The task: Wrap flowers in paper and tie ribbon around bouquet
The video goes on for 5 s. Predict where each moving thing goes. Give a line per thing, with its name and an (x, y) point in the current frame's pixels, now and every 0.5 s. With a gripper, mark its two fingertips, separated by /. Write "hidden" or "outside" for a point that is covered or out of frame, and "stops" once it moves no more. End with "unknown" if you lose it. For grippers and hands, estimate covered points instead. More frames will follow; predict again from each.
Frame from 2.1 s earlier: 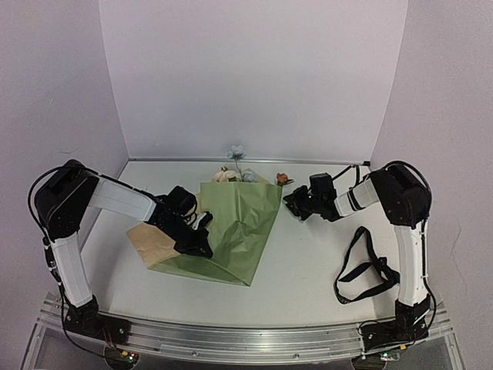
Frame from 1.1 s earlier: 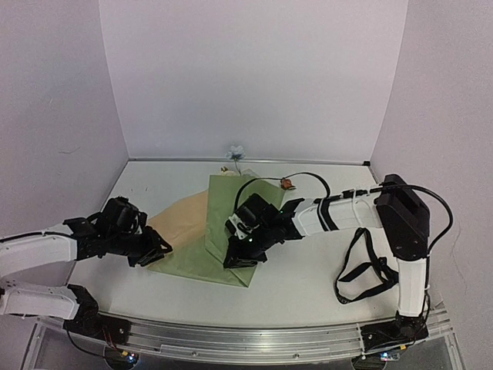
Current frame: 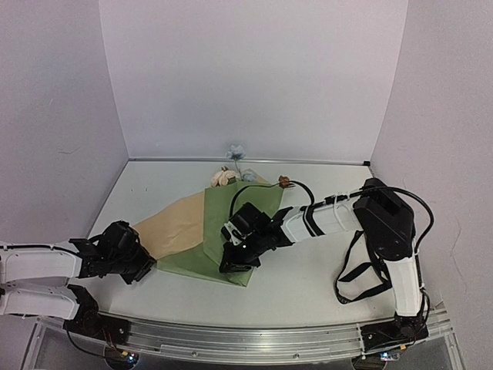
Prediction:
green and tan wrapping paper: (216, 230) (215, 230) (215, 229) (220, 227) (228, 223) (233, 221) (235, 221) (237, 220) (239, 220) stops
left gripper: (156, 261)/(151, 268) (155, 264)/(152, 269) (153, 258)/(151, 262) (160, 245)/(159, 249) (176, 226)/(175, 229) (187, 219)/(186, 222) (196, 218)/(196, 221) (211, 220)/(210, 223) (229, 224)/(228, 228) (247, 229)/(245, 232) (254, 230)/(252, 234)
right gripper: (220, 269)/(222, 272) (218, 269)/(221, 272) (218, 268)/(221, 271) (217, 267)/(220, 270) (215, 267)/(219, 270) (216, 267)/(220, 270) (219, 267)/(222, 270) (228, 254)/(233, 258) (240, 233)/(248, 238) (252, 212)/(263, 219) (253, 211)/(260, 216)

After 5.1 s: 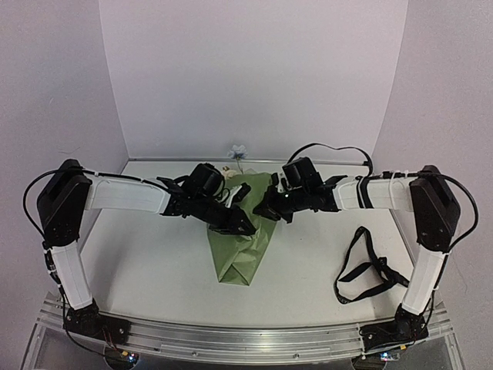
left gripper: (256, 230)/(253, 234) (245, 244)/(244, 248) (241, 258)/(239, 261) (240, 268)/(238, 271) (241, 269)/(238, 272) (241, 269)/(239, 272) (241, 269)/(239, 272) (242, 258)/(239, 261) (236, 256)/(234, 259) (232, 261)/(229, 264) (232, 264)/(230, 267)
right gripper: (253, 211)/(260, 216) (258, 216)/(261, 219) (260, 213)/(262, 217) (267, 218)/(273, 222) (265, 234)/(275, 239) (261, 245)/(271, 251) (263, 243)/(268, 247) (266, 245)/(268, 248) (268, 249)/(271, 252) (269, 247)/(271, 250) (265, 245)/(267, 248)

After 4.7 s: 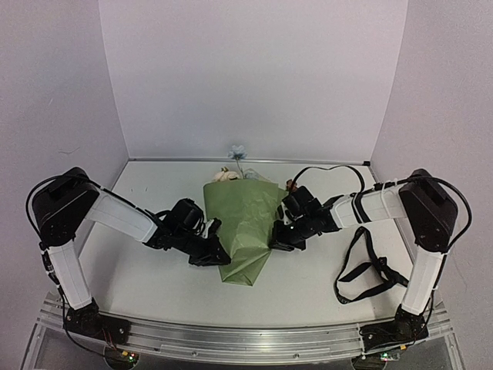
left gripper: (231, 261)/(229, 264) (233, 267)/(231, 270) (235, 273)/(232, 276) (236, 279)/(234, 282) (236, 274)/(233, 277) (232, 255)/(230, 259) (229, 258)/(227, 262) (224, 243)/(221, 248) (219, 229)/(216, 234) (214, 213)/(210, 219) (207, 194)/(204, 201)
right gripper: (269, 244)/(271, 247) (262, 245)/(265, 248) (255, 245)/(258, 248) (249, 246)/(252, 249) (243, 256)/(246, 259) (244, 259)/(247, 262) stops

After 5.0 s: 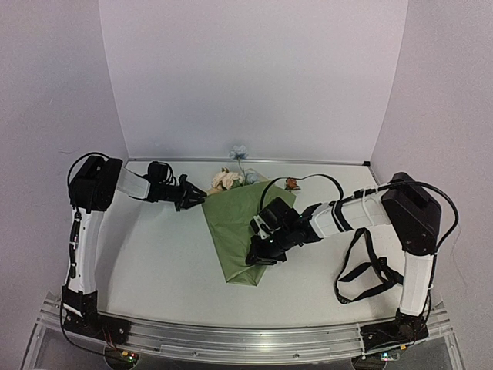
black printed ribbon: (370, 272) (370, 272) (370, 272) (370, 272) (370, 272) (370, 272) (370, 272) (367, 271) (348, 269) (327, 267) (319, 266)
left gripper: (207, 194)/(204, 201) (200, 185)/(196, 193) (200, 180)/(196, 187) (216, 213)/(212, 219) (214, 210)/(209, 217) (213, 207)/(206, 215) (211, 204)/(204, 213) (213, 205)/(205, 214) (231, 212)/(227, 218) (258, 236)/(258, 241) (261, 241)/(261, 246)
right gripper: (246, 262)/(249, 265) (246, 261)/(249, 264) (256, 237)/(264, 241) (261, 247)/(268, 252) (265, 231)/(277, 238) (293, 256)/(305, 260) (321, 280)/(333, 282) (325, 282)/(331, 284) (289, 243)/(292, 246) (261, 222)/(264, 226) (258, 221)/(266, 227)

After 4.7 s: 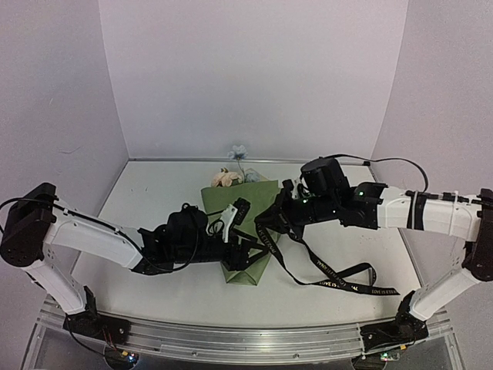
black printed ribbon: (320, 267) (318, 266) (315, 265) (309, 265) (302, 266) (295, 266) (281, 250) (264, 221) (246, 193) (255, 216) (270, 253)
left gripper: (267, 247)/(268, 252) (258, 238)/(258, 243) (248, 229)/(248, 233) (240, 223)/(239, 228) (232, 220)/(231, 225) (224, 217)/(223, 222) (209, 197)/(207, 202) (188, 166)/(186, 171) (167, 135)/(165, 140) (171, 161)/(168, 166) (180, 201)/(176, 207)
right gripper: (254, 220)/(257, 224) (259, 221)/(270, 229) (264, 222)/(282, 235) (278, 234)/(296, 246) (298, 252)/(310, 260) (317, 270)/(325, 274) (331, 261)/(337, 264) (342, 235)/(347, 238) (352, 208)/(357, 212) (361, 216)/(366, 219) (369, 232)/(374, 236)

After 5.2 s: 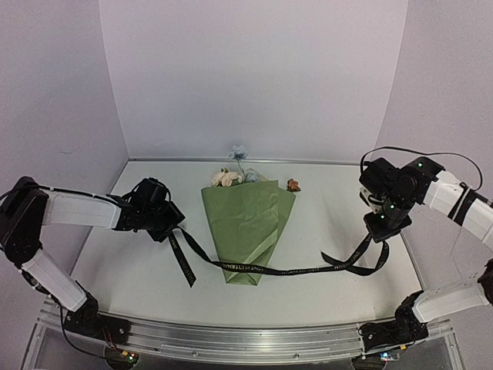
black printed ribbon: (276, 267) (276, 244) (277, 220) (277, 228) (276, 268) (273, 270) (270, 264) (262, 268) (254, 272) (248, 275) (248, 275)
left gripper: (184, 217)/(180, 224) (162, 191)/(158, 197) (141, 164)/(137, 171) (130, 184)/(127, 190) (129, 248)/(125, 255) (126, 255)/(121, 262) (134, 247)/(129, 254) (142, 236)/(137, 244) (151, 225)/(144, 233) (179, 229)/(171, 236) (209, 259)/(203, 264)
right gripper: (373, 239)/(377, 242) (375, 231)/(380, 234) (377, 223)/(382, 226) (376, 228)/(381, 231) (373, 252)/(377, 254) (370, 259)/(376, 260) (360, 242)/(366, 244) (339, 249)/(348, 250) (318, 256)/(329, 256) (285, 262)/(297, 262) (263, 271)/(273, 273)

